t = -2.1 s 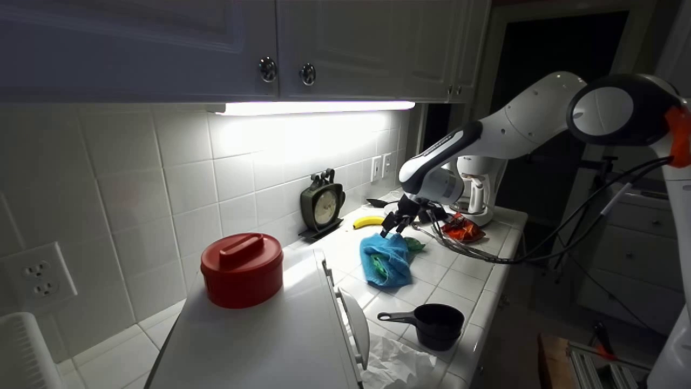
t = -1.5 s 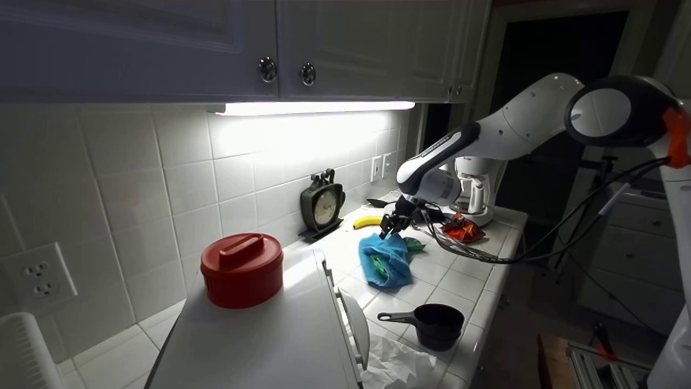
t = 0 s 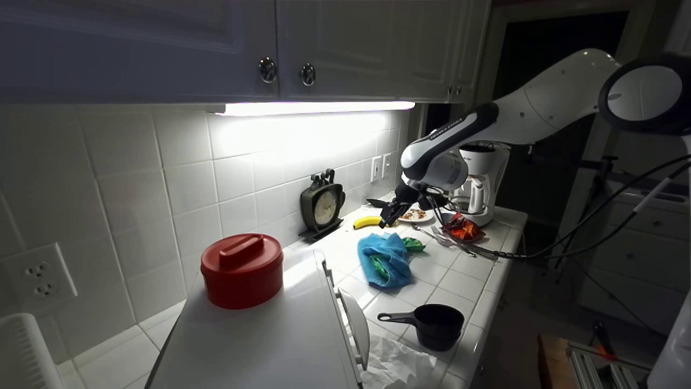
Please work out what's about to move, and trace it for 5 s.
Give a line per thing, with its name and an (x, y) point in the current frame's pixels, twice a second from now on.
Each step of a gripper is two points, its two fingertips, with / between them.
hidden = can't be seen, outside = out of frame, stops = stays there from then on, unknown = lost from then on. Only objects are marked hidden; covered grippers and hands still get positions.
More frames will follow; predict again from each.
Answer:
blue cloth: (385, 261) (385, 261) (385, 261) (384, 261) (382, 260) (381, 261) (382, 264) (384, 267) (388, 269) (392, 272) (398, 275)
gripper: (389, 225)/(382, 227) (400, 224)/(385, 228) (399, 233)/(382, 235) (391, 239)/(380, 240) (382, 240)/(381, 240) (379, 228)/(377, 228) (375, 229)/(374, 229) (374, 237)/(373, 237) (380, 231)/(379, 232) (384, 241)/(384, 242) (392, 243)/(392, 244)

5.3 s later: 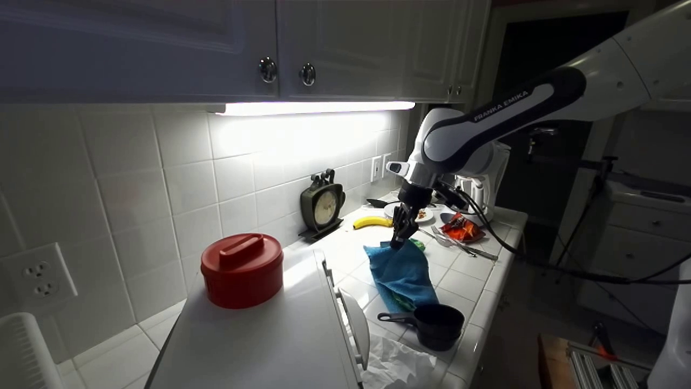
blue cloth: (402, 277) (406, 283) (411, 290) stops
black measuring cup: (433, 325) (437, 330) (441, 335) stops
gripper: (395, 246)/(395, 247) (403, 259)/(404, 260) (407, 262)/(409, 263) (410, 265)/(418, 272) (415, 263)/(435, 277) (420, 253)/(441, 266) (417, 232)/(426, 245) (416, 235)/(410, 247) (424, 251)/(409, 261) (423, 260)/(406, 268) (418, 270)/(406, 275)

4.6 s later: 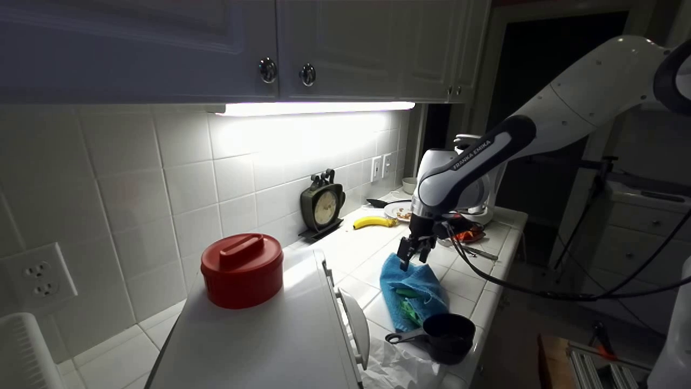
blue cloth: (412, 292) (412, 292) (412, 278) (406, 261) (394, 253) (389, 266) (408, 272) (416, 276) (427, 280) (419, 280) (408, 279)
gripper: (423, 261)/(405, 269) (417, 271)/(407, 275) (416, 257)/(414, 257) (409, 234)/(408, 234) (391, 220)/(389, 221) (384, 242)/(384, 243) (407, 255)/(407, 256) (420, 259)/(417, 262) (436, 260)/(424, 271) (445, 256)/(428, 271) (449, 254)/(432, 269)

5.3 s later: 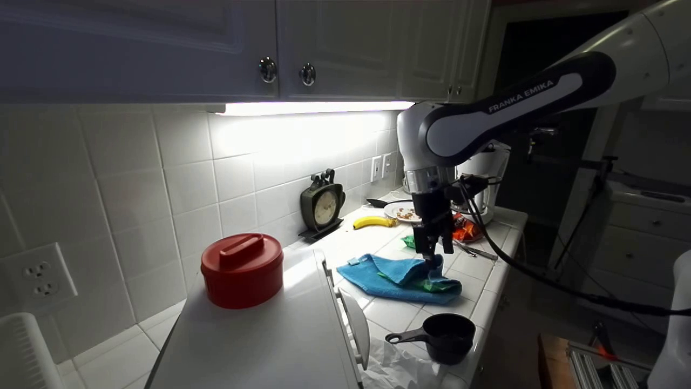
blue cloth: (402, 279) (402, 279) (402, 279) (402, 279) (402, 279) (401, 279) (399, 280) (396, 281) (394, 281) (389, 273) (372, 247)
gripper: (450, 252)/(434, 268) (415, 235)/(405, 249) (393, 240)/(389, 256) (382, 245)/(374, 258) (377, 249)/(363, 259) (374, 255)/(358, 264) (370, 262)/(354, 271) (363, 266)/(355, 272) (360, 271)/(358, 272) (361, 255)/(359, 256) (360, 208)/(358, 208)

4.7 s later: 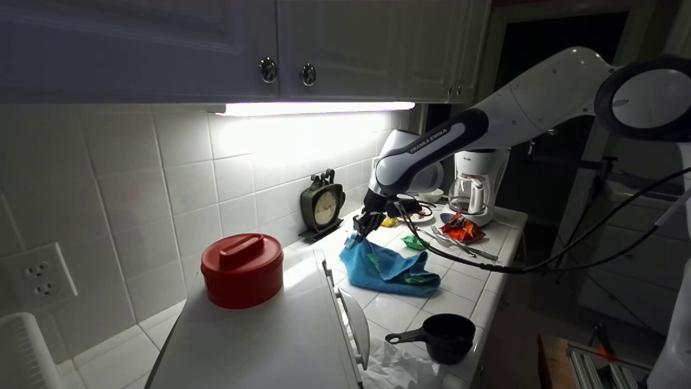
blue cloth: (387, 269) (365, 236) (362, 237) (364, 244) (369, 251) stops
gripper: (362, 240)/(360, 240) (360, 195)/(358, 195) (366, 207)/(364, 208) (369, 232)/(367, 233) (383, 254)/(381, 255) (395, 262)/(386, 267) (401, 260)/(380, 270) (398, 261)/(377, 272) (409, 229)/(393, 237) (423, 207)/(411, 215) (424, 206)/(412, 212)

